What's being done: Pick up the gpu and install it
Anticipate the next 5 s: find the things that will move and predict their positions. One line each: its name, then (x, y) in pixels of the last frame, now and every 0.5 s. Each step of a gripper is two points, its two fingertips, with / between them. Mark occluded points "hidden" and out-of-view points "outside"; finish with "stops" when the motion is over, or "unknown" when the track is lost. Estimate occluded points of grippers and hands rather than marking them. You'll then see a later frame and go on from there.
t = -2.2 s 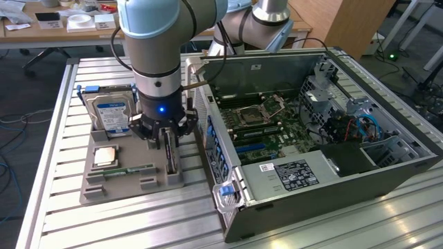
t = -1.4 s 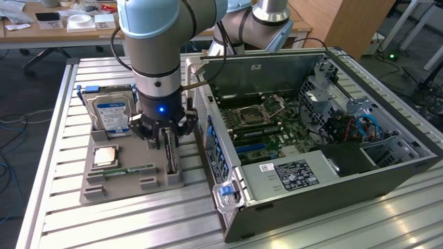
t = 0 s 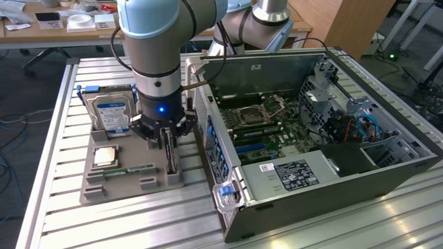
graphics card: (169, 149) (168, 149) (168, 149) (168, 149) (168, 149) (168, 148) (168, 148) (168, 147) (168, 145) (168, 141) (167, 136)
gripper: (174, 145)/(161, 146) (171, 145)/(164, 146) (171, 145)/(164, 146) (171, 145)/(164, 146) (171, 145)/(164, 146) (171, 145)/(164, 146) (171, 145)/(164, 146) (171, 144)/(164, 145) (171, 141)/(163, 141) (170, 137)/(163, 137) (170, 132)/(162, 133)

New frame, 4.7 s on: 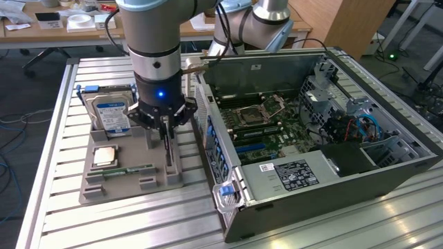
graphics card: (167, 139) (167, 134) (166, 129) (166, 121) (165, 111) (164, 103) (164, 95) (163, 89) (162, 85) (162, 82) (162, 80)
gripper: (170, 135)/(163, 136) (170, 130)/(162, 131) (170, 126)/(162, 127) (169, 117)/(161, 117) (168, 109)/(160, 110) (168, 101)/(159, 102) (167, 93)/(158, 94) (167, 88)/(157, 88) (166, 82)/(157, 83) stops

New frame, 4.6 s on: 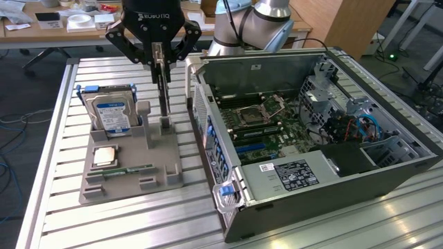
graphics card: (162, 81) (162, 80) (162, 78) (162, 78) (162, 78) (164, 78) (168, 77) (172, 77) (176, 77) (181, 76) (186, 75)
gripper: (166, 80)/(156, 81) (166, 80)/(156, 81) (166, 78)/(156, 78) (166, 78)/(156, 78) (166, 78)/(157, 78) (168, 78)/(159, 78) (171, 77)/(162, 78) (175, 77)/(166, 78) (179, 77)/(170, 77) (184, 76)/(174, 77) (189, 76)/(180, 76)

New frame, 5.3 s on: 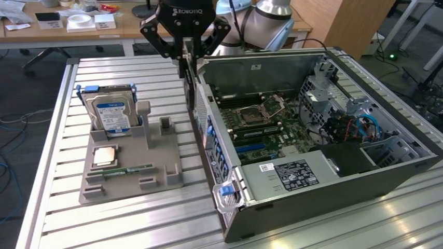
graphics card: (190, 75) (197, 74) (204, 73) (211, 72) (219, 71) (225, 71) (232, 70) (238, 69) (244, 69) (250, 68) (255, 67)
gripper: (193, 75)/(183, 76) (199, 75)/(190, 75) (206, 74)/(198, 74) (213, 73)/(205, 74) (220, 72)/(212, 73) (226, 72)/(218, 72) (233, 71)/(225, 72) (239, 70)/(231, 71) (245, 70)/(237, 70) (251, 69)/(243, 70) (257, 68)/(249, 69)

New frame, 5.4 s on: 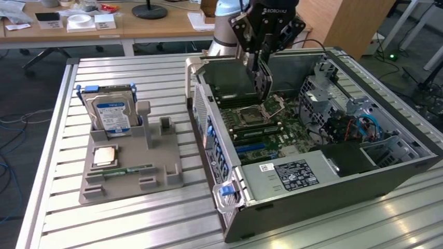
graphics card: (260, 67) (265, 66) (270, 65) (275, 65) (281, 64) (287, 64) (292, 63) (296, 62) (300, 62) (305, 61) (309, 61)
gripper: (261, 68)/(253, 68) (266, 67)/(259, 68) (272, 66)/(264, 67) (277, 66)/(270, 66) (283, 65)/(276, 65) (290, 64)/(283, 65) (295, 64)/(288, 64) (300, 63)/(293, 63) (305, 62)/(298, 63) (310, 62)/(303, 62) (314, 61)/(308, 62)

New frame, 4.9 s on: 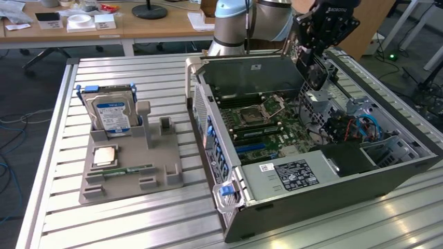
graphics card: (308, 61) (312, 60) (316, 59) stops
gripper: (314, 61)/(307, 62) (318, 61)/(312, 61) (323, 60)/(316, 61) stops

